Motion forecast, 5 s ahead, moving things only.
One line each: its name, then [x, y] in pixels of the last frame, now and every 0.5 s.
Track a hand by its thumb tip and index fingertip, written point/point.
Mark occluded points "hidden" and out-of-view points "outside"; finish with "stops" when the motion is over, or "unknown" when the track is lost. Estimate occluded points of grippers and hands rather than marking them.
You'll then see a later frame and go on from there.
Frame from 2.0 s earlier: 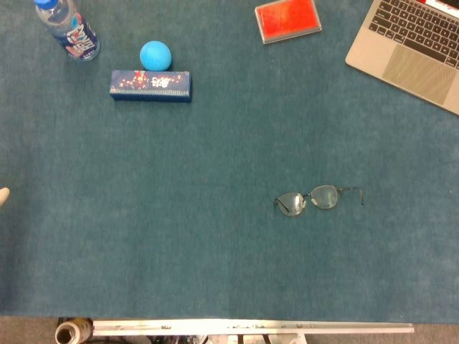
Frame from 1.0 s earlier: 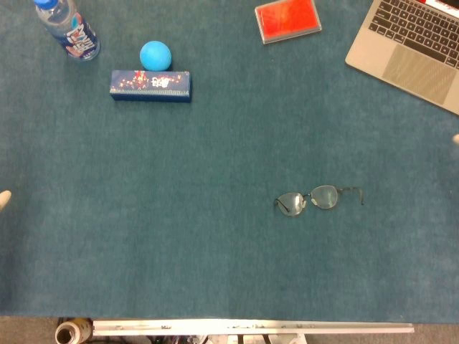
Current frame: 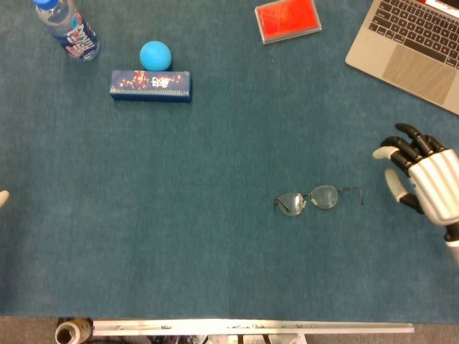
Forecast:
right robot hand: [389, 171]/[374, 156] [373, 173]/[359, 158] [361, 175]/[346, 161] [350, 176]/[337, 163] [338, 177]/[326, 165] [328, 178]/[316, 167] [323, 179]/[311, 168] [321, 180]/[309, 169] [319, 180]/[307, 170] [316, 182]/[304, 172] [314, 183]/[302, 172]

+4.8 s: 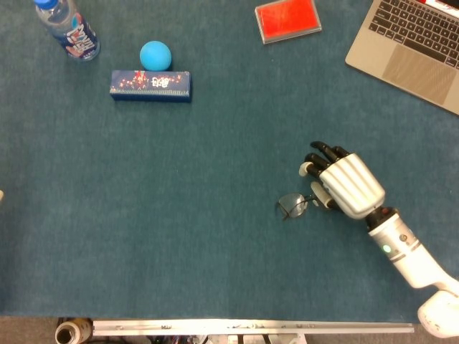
right robot hand: [314, 183]/[303, 173] [313, 182]/[301, 171] [311, 185]/[299, 172] [312, 185]/[300, 172] [314, 184]/[303, 171] [311, 186]/[298, 172] [306, 188]/[293, 175] [302, 197]/[288, 184] [274, 209]/[259, 196] [278, 200]/[263, 187] [289, 192]/[275, 179]

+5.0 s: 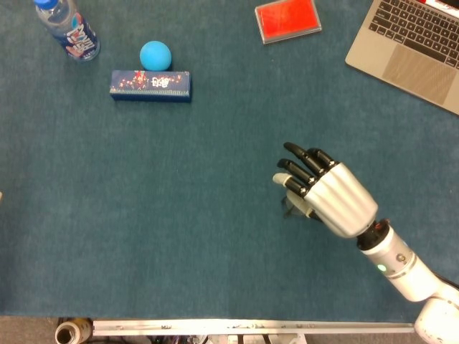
right robot hand: [289, 192]/[275, 179] [301, 181]/[288, 170] [308, 183]/[295, 171] [316, 183]/[304, 170] [324, 183]/[312, 170] [331, 182]/[320, 168] [337, 184]/[325, 171] [338, 186]/[326, 172] [339, 187]/[328, 173] [341, 187]/[331, 174] [344, 188]/[333, 174]

